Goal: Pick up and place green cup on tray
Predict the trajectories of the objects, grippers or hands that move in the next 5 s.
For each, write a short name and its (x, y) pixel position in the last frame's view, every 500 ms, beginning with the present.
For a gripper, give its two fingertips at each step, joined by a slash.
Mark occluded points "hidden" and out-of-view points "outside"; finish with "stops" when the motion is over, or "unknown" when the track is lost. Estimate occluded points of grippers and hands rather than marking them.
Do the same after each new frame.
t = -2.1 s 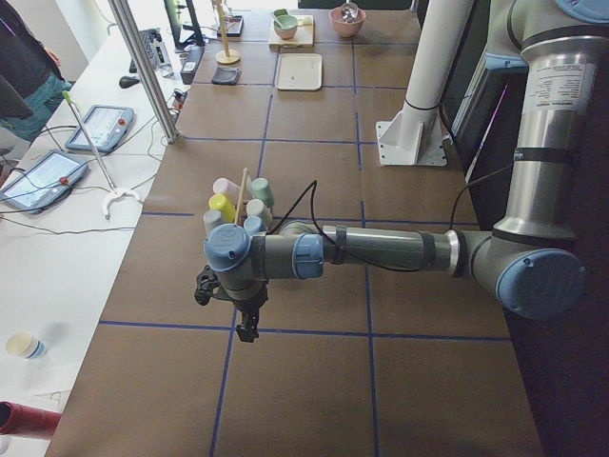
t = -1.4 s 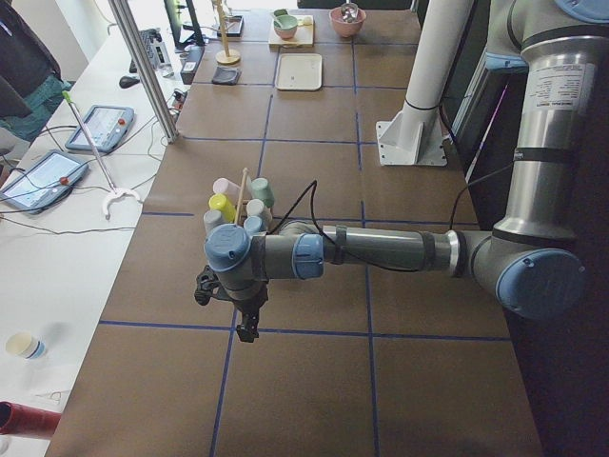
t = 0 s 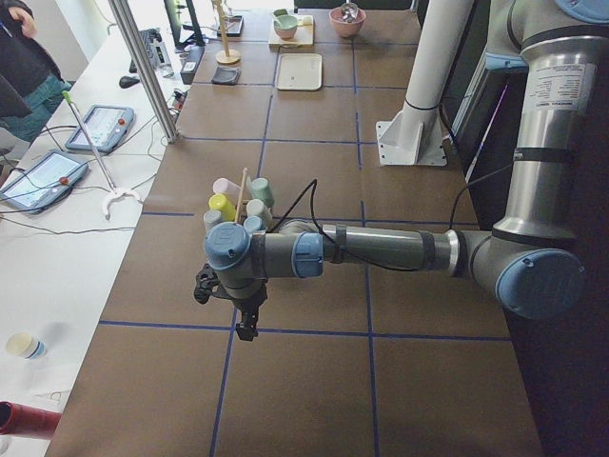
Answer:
cream rectangular tray: (300, 71) (300, 71) (300, 71) (300, 71) (300, 71) (300, 71) (299, 71) (298, 71) (292, 73) (282, 77) (273, 80)
robot's right gripper: (297, 14)/(297, 7) (297, 35)/(299, 28) (301, 48)/(302, 41) (303, 55)/(304, 48) (303, 57)/(304, 51) (303, 57)/(304, 53) (304, 56)/(304, 55) (302, 54)/(302, 53) (299, 46)/(299, 46) (291, 45)/(291, 45) (283, 62)/(283, 62)

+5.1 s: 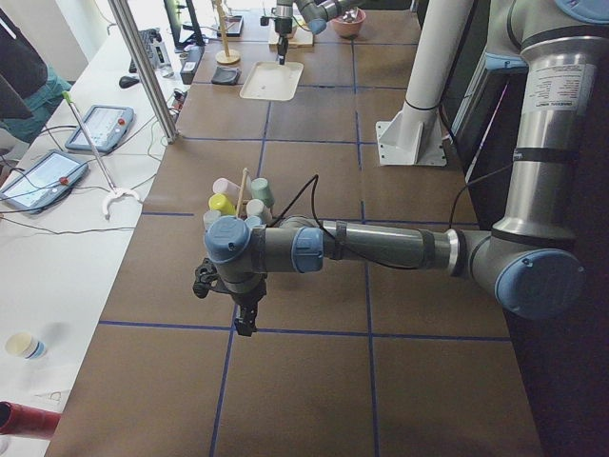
cream rectangular tray: (272, 81) (279, 99) (286, 116) (292, 131) (294, 134) (295, 138) stops
robot's left gripper: (253, 329)/(263, 296) (254, 328)/(263, 295) (254, 328)/(263, 295) (254, 328)/(263, 295) (254, 328)/(263, 295) (254, 328)/(263, 295) (251, 321)/(262, 288) (241, 275)/(256, 245) (229, 226)/(251, 204) (229, 186)/(256, 178) (246, 153)/(275, 164)
robot's right gripper: (283, 65)/(283, 65) (289, 89)/(289, 89) (295, 101)/(295, 101) (301, 109)/(301, 109) (302, 112)/(302, 111) (302, 112)/(302, 112) (298, 109)/(300, 103) (289, 90)/(293, 83) (285, 74)/(290, 68) (284, 55)/(287, 50) (285, 46)/(288, 39)

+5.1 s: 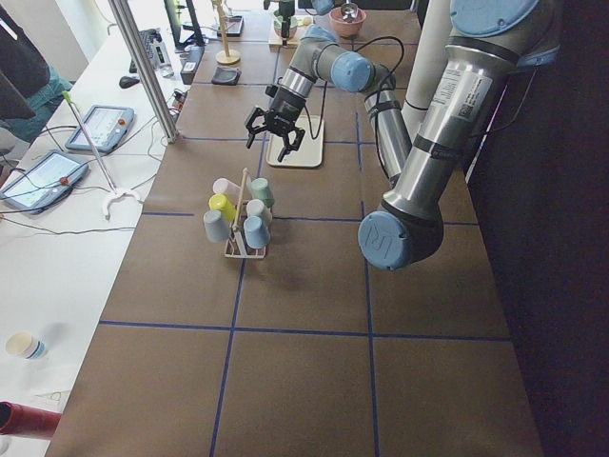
robot's left gripper: (248, 150)/(277, 162) (263, 147)/(286, 163) (262, 148)/(283, 165) (261, 145)/(283, 163) (268, 151)/(288, 168) (274, 162)/(292, 177) (272, 174)/(289, 188) (266, 178)/(282, 191) (257, 178)/(272, 192) (253, 182)/(267, 196) (252, 184)/(267, 198)

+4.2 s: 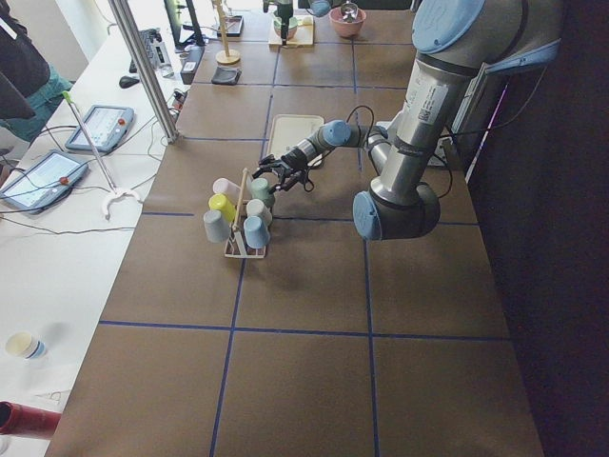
green cup: (263, 192) (262, 192) (262, 192) (261, 192) (260, 191) (259, 190) (258, 187) (256, 181) (256, 172) (255, 163) (256, 153)
robot's left gripper: (254, 179)/(269, 193) (253, 183)/(267, 197) (252, 184)/(266, 198) (250, 186)/(265, 199) (251, 186)/(265, 200) (251, 189)/(261, 198) (249, 184)/(260, 194) (247, 180)/(258, 190) (247, 176)/(258, 187) (248, 168)/(258, 179) (245, 149)/(255, 161)

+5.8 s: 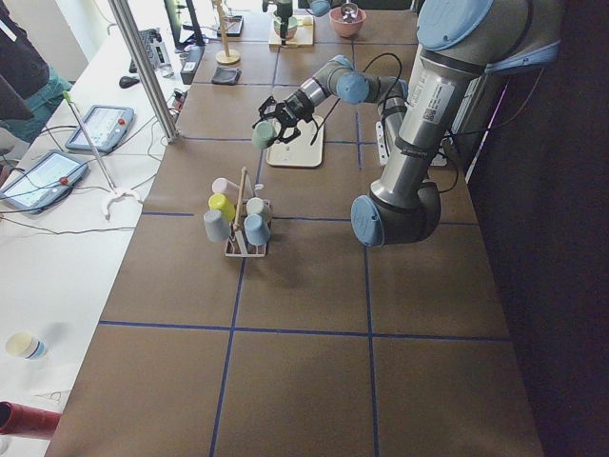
green cup: (264, 134) (276, 133) (282, 133) (282, 134) (280, 133) (282, 129) stops
robot's left gripper: (254, 131)/(267, 146) (265, 131)/(279, 144) (273, 134)/(284, 140) (274, 138)/(284, 137) (276, 144)/(284, 138) (279, 139)/(286, 131) (280, 134)/(287, 126) stops

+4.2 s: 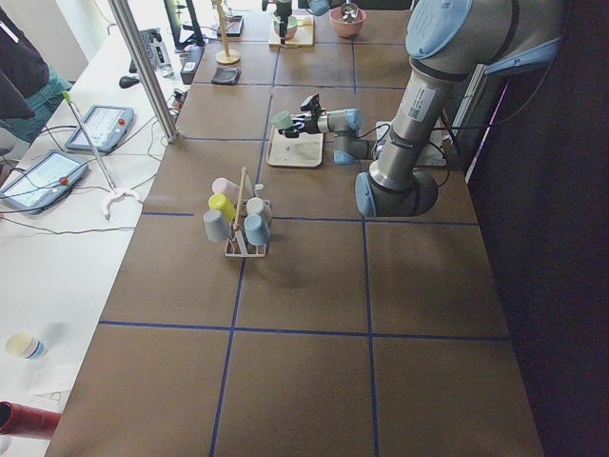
green cup: (284, 122) (285, 124) (287, 126) (288, 128) (288, 128) (289, 128) stops

